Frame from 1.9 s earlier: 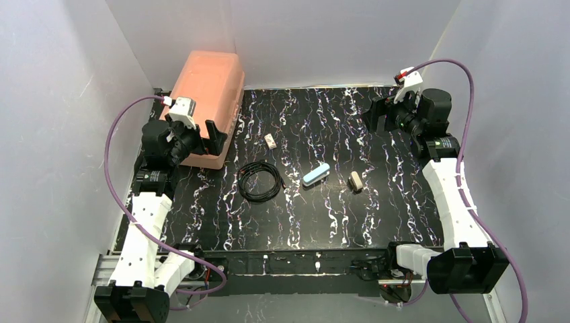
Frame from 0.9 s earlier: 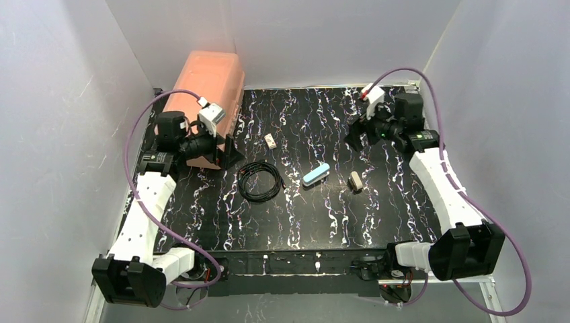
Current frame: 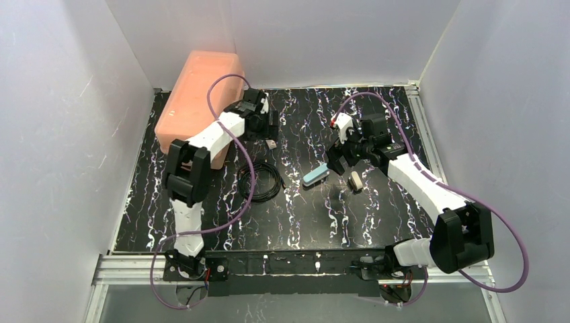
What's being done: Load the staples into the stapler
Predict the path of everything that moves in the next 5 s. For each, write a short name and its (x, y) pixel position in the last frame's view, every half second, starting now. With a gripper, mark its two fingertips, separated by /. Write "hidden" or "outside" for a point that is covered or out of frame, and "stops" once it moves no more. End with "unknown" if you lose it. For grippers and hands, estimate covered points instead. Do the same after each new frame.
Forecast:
small white staple box: (270, 141) (270, 141) (270, 141) (270, 141) hidden hidden hidden (281, 151) (289, 163) (294, 170) hidden
robot's left gripper: (255, 140)/(276, 139) (257, 142)/(276, 139) (262, 144)/(278, 141) (266, 145)/(273, 145) (266, 154)/(277, 160) (265, 152)/(274, 156) (269, 155)/(272, 157) (276, 155)/(278, 158) (277, 177)/(279, 180) (279, 173)/(280, 176) (285, 169)/(287, 172)
robot's right gripper: (328, 165)/(343, 148) (329, 167)/(344, 151) (329, 168)/(345, 152) (330, 170)/(345, 154) (330, 170)/(345, 153) (331, 171)/(346, 154) (327, 168)/(343, 153) (308, 162)/(319, 157) (296, 159)/(303, 157) (290, 170)/(295, 168) (297, 160)/(303, 158)

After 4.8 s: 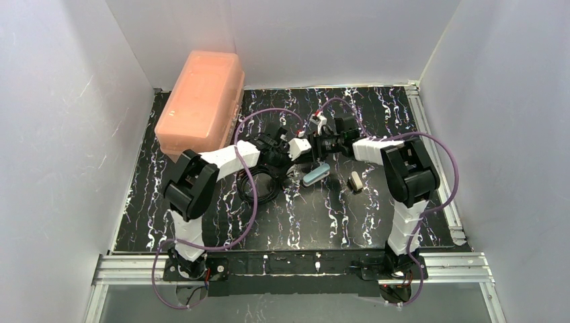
robot's left gripper: (283, 170)/(285, 174) (285, 167)/(288, 171) (285, 166)/(288, 170) (286, 166)/(288, 170) (286, 166)/(288, 170) (286, 166)/(288, 170) (287, 167)/(288, 171) (287, 167)/(289, 171) (287, 162)/(292, 173) (291, 160)/(296, 171) (293, 163)/(296, 169)

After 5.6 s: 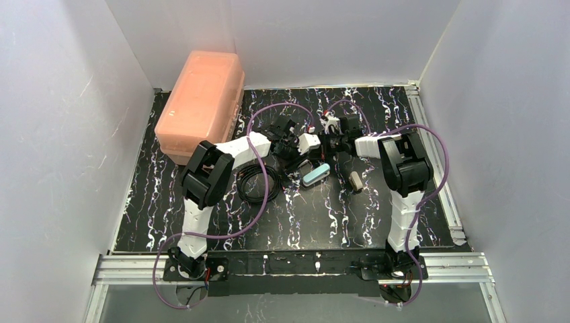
robot's left gripper: (292, 164)/(295, 171) (290, 162)/(295, 175) (297, 153)/(304, 167) (299, 158)/(302, 165) (297, 162)/(299, 166) (296, 162)/(298, 166) (293, 159)/(299, 171) (300, 151)/(308, 164) (303, 154)/(308, 163) (301, 162)/(303, 166) (299, 162)/(302, 166)

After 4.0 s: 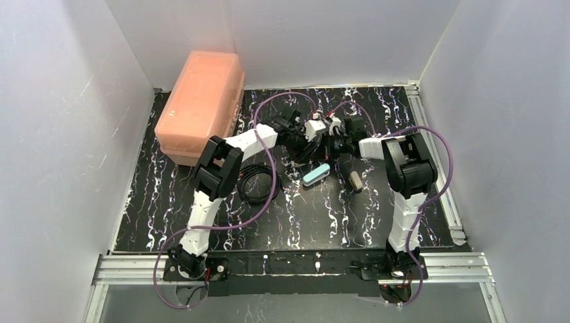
robot's left gripper: (303, 155)/(308, 163) (301, 162)/(303, 166) (299, 162)/(302, 166) (299, 163)/(301, 167) (296, 165)/(298, 170) stops

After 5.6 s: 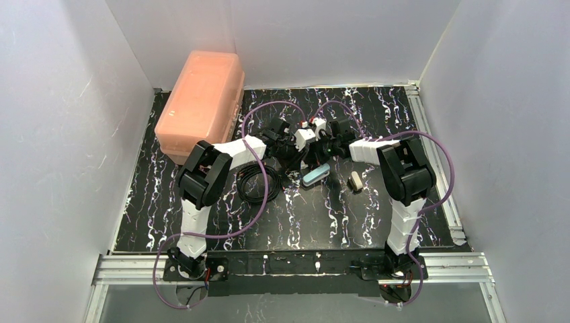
robot's left gripper: (295, 164)/(298, 169) (292, 162)/(299, 172) (282, 164)/(290, 174) (275, 161)/(286, 168) (276, 163)/(286, 167) (281, 166)/(288, 166) (286, 161)/(291, 160) (290, 162)/(294, 161) stops
robot's right gripper: (306, 161)/(306, 161) (308, 160)/(309, 159) (307, 157)/(316, 152) (305, 160)/(313, 145) (301, 172)/(304, 157) (300, 167)/(302, 159) stops

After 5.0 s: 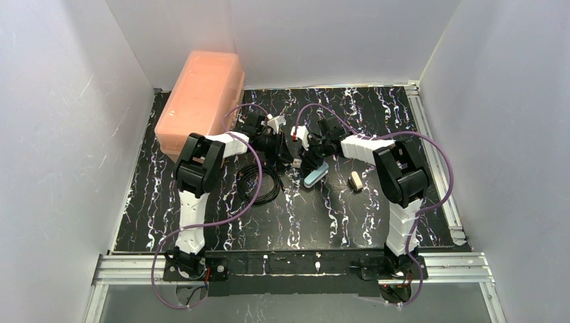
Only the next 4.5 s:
light blue stapler: (316, 175) (316, 175) (316, 175) (317, 175) (317, 176) (320, 180) (324, 185) stops

